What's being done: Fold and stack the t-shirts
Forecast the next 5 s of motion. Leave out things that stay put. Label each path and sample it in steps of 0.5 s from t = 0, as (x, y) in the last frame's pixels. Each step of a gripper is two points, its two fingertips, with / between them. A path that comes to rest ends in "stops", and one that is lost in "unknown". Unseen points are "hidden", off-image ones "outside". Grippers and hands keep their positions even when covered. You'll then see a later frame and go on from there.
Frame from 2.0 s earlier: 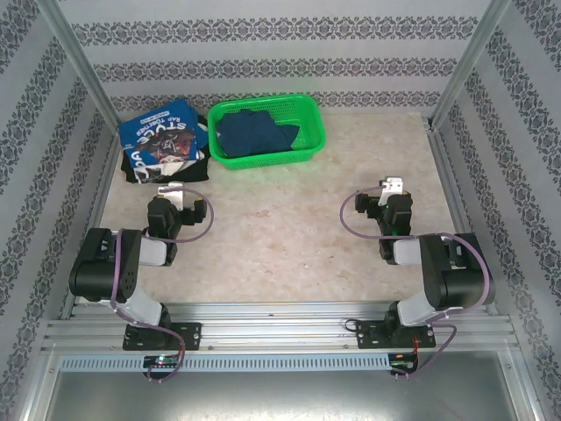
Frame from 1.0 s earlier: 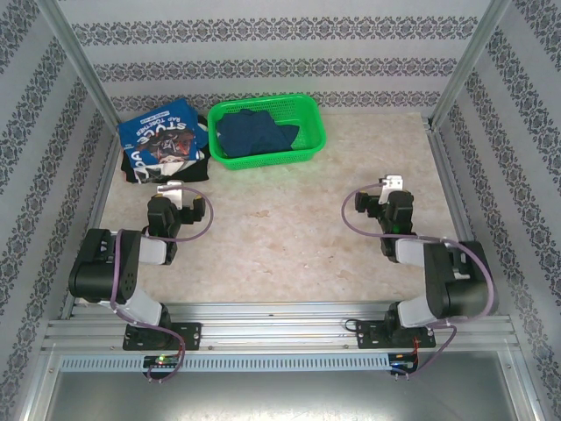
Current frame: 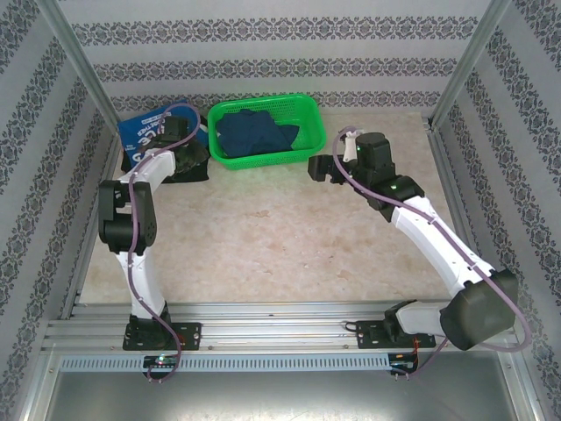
navy blue t-shirt: (254, 133) (254, 133) (254, 133) (262, 142) (274, 156) (281, 189) (283, 194) (279, 169) (271, 139) (250, 108) (228, 119)
green plastic basket: (266, 131) (266, 131) (266, 131) (273, 138) (285, 151) (293, 181) (295, 185) (297, 176) (313, 164) (382, 152) (420, 146)
stack of folded t-shirts: (165, 143) (154, 140) stops
robot's left gripper: (190, 161)/(201, 154) (168, 157)/(179, 150) (164, 156)/(182, 147) (179, 132)/(204, 121) (228, 143)/(254, 139) (271, 171)/(292, 179) (273, 190)/(280, 192) (261, 158)/(261, 158) (254, 123)/(255, 123) (225, 77)/(226, 77) (221, 85)/(222, 85)
robot's right gripper: (312, 161)/(342, 160) (299, 153)/(326, 159) (309, 143)/(334, 151) (317, 136)/(331, 143) (337, 161)/(341, 163) (351, 197)/(356, 198) (352, 197)/(356, 199) (349, 196)/(353, 199) (352, 188)/(355, 191) (407, 196)/(408, 200) (421, 196)/(420, 200)

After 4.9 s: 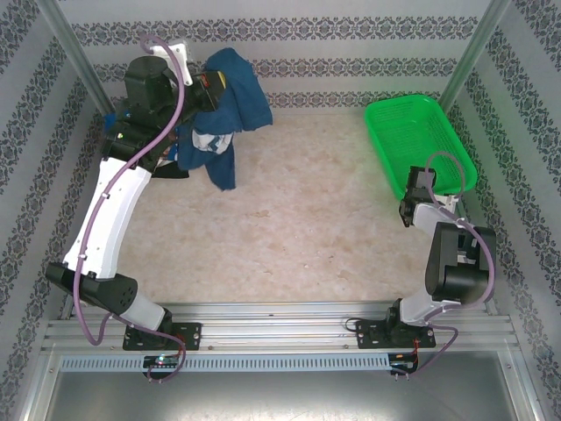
navy blue t-shirt: (224, 114) (246, 138) (262, 154) (271, 160) (268, 168) (265, 151) (313, 165) (324, 171) (327, 175) (315, 181) (297, 190)
robot's left gripper: (219, 76)/(219, 76) (232, 102)/(232, 102) (256, 132)/(257, 131) (263, 130)/(263, 129) (256, 144)/(257, 144) (223, 128)/(226, 127) (203, 182)/(215, 173) (261, 142)/(280, 140) (294, 171)/(307, 171) (269, 186)/(269, 186) (247, 229)/(253, 227)
robot's right gripper: (419, 196)/(419, 200) (418, 188)/(414, 204) (386, 177)/(392, 203) (307, 207)/(322, 224) (301, 190)/(308, 205) (337, 143)/(337, 143) (354, 176)/(354, 177) (357, 216)/(358, 216) (357, 218)/(358, 219) (356, 211)/(357, 211) (358, 212)/(358, 213)

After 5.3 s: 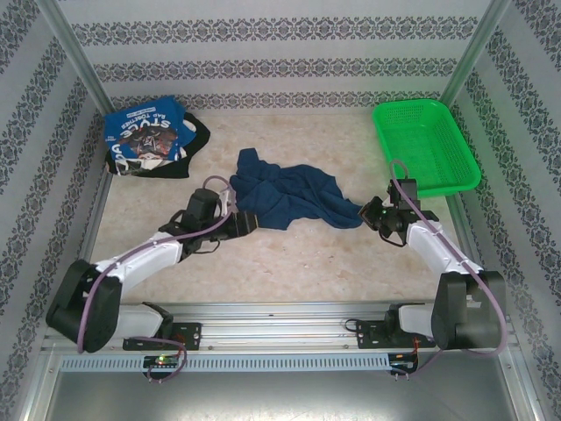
navy blue t-shirt: (291, 193) (290, 195) (289, 196) (294, 191) (299, 187) (295, 179) (277, 167) (276, 167) (296, 166) (303, 170) (261, 196)
robot's left gripper: (244, 225)/(256, 222) (248, 169)/(265, 169) (255, 178)/(267, 181) (257, 182)/(267, 186) (263, 166)/(263, 166) (201, 117)/(201, 117) (164, 108)/(165, 108) (166, 105)/(166, 105) (201, 99)/(201, 99) (191, 123)/(191, 123) (185, 109)/(185, 109)
robot's right gripper: (362, 214)/(362, 215) (357, 218)/(357, 218) (357, 222)/(357, 223) (358, 223)/(358, 224) (368, 216)/(368, 217) (393, 189)/(394, 190) (409, 161)/(409, 162) (391, 166)/(391, 167) (415, 97)/(415, 98) (402, 118)/(402, 119) (330, 228)/(331, 229)

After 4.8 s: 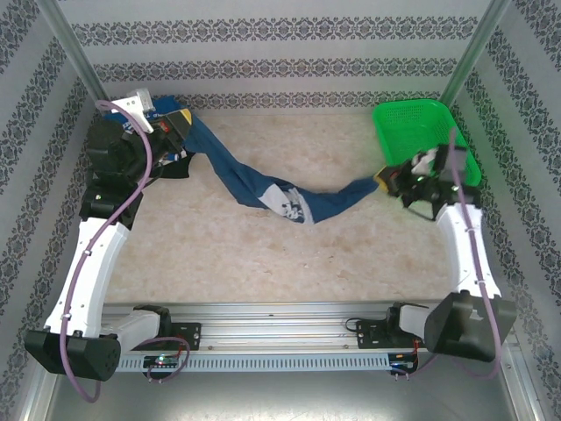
navy blue t-shirt: (271, 182) (245, 218) (253, 193) (261, 168) (275, 136) (284, 195) (288, 196) stops
robot's left gripper: (186, 112)/(186, 112) (190, 126)/(190, 126) (184, 141)/(185, 141) (184, 144)/(185, 144) (180, 93)/(180, 93) (207, 204)/(207, 203) stops
robot's right gripper: (375, 176)/(376, 177) (315, 216)/(326, 228) (265, 175)/(278, 181) (258, 179)/(258, 180) (323, 91)/(324, 91) (317, 247)/(329, 247) (351, 212)/(362, 222) (322, 209)/(330, 223) (314, 212)/(320, 227) (314, 219)/(319, 231) (320, 227)/(320, 228)

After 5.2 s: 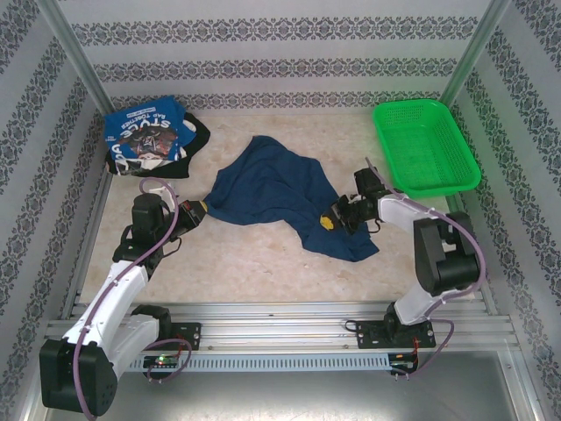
navy blue t-shirt: (288, 196) (288, 196) (288, 196) (288, 196) (288, 196) (282, 187) (271, 173) (277, 194) (288, 229) stops
robot's left gripper: (204, 205)/(205, 205) (204, 205)/(204, 205) (204, 206)/(204, 205) (205, 209)/(205, 209) (205, 210)/(205, 210) (201, 190)/(201, 190) (147, 109)/(147, 109) (156, 113)/(156, 113) (186, 209)/(186, 209) (189, 216)/(189, 216) (190, 216)/(190, 216)
robot's right gripper: (322, 222)/(322, 223) (317, 210)/(324, 220) (314, 219)/(323, 228) (315, 222)/(322, 230) (320, 228)/(321, 228) (329, 198)/(329, 198) (392, 131)/(393, 132) (387, 165)/(387, 166) (358, 250)/(363, 255) (363, 210)/(373, 221) (352, 216)/(360, 223)

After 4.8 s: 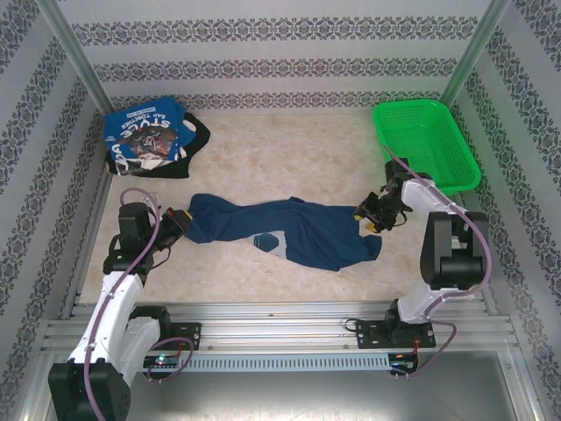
robot's left gripper: (189, 216)/(189, 216) (189, 214)/(189, 214) (177, 188)/(177, 188) (178, 234)/(178, 234) (182, 238)/(182, 238) (184, 238)/(184, 238) (183, 236)/(184, 236) (183, 233)/(183, 233) (182, 229)/(182, 229) stops
robot's right gripper: (357, 219)/(366, 226) (348, 212)/(348, 213) (359, 155)/(360, 155) (351, 254)/(357, 258) (357, 232)/(364, 241) (350, 250)/(355, 259) (352, 251)/(357, 260) (357, 251)/(357, 251) (364, 231)/(365, 231) (362, 275)/(362, 276) (361, 280)/(368, 287)

